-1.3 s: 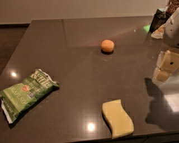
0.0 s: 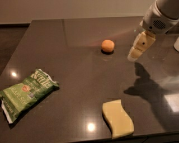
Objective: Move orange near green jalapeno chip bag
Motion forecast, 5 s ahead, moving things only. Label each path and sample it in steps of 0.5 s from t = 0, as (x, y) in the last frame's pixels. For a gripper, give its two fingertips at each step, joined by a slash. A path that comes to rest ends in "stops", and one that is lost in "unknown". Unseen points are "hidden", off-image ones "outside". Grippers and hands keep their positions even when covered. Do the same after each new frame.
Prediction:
orange: (108, 46) (108, 46) (108, 46) (108, 46) (108, 46) (108, 46) (108, 46) (107, 46) (105, 44) (97, 45) (89, 47)
robot gripper: (131, 60)/(135, 45) (120, 49)/(126, 36) (113, 44)/(120, 32) (108, 45)/(115, 33) (106, 48)/(112, 35) (103, 51)/(110, 38) (102, 52)/(107, 40) (102, 51)/(104, 42) (100, 49)/(102, 40) (93, 51)/(94, 41) (86, 53)/(87, 42)

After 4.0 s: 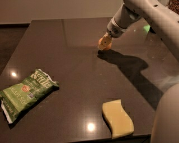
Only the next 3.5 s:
orange: (105, 44) (97, 45) (89, 47) (81, 49) (73, 55) (68, 59) (64, 63) (63, 66)
robot gripper: (100, 49)/(102, 40) (93, 51)/(94, 41) (86, 53)/(87, 42) (79, 57)/(78, 44) (72, 63)/(69, 50) (68, 67)/(64, 54) (65, 71)/(61, 58) (64, 73)/(59, 60)

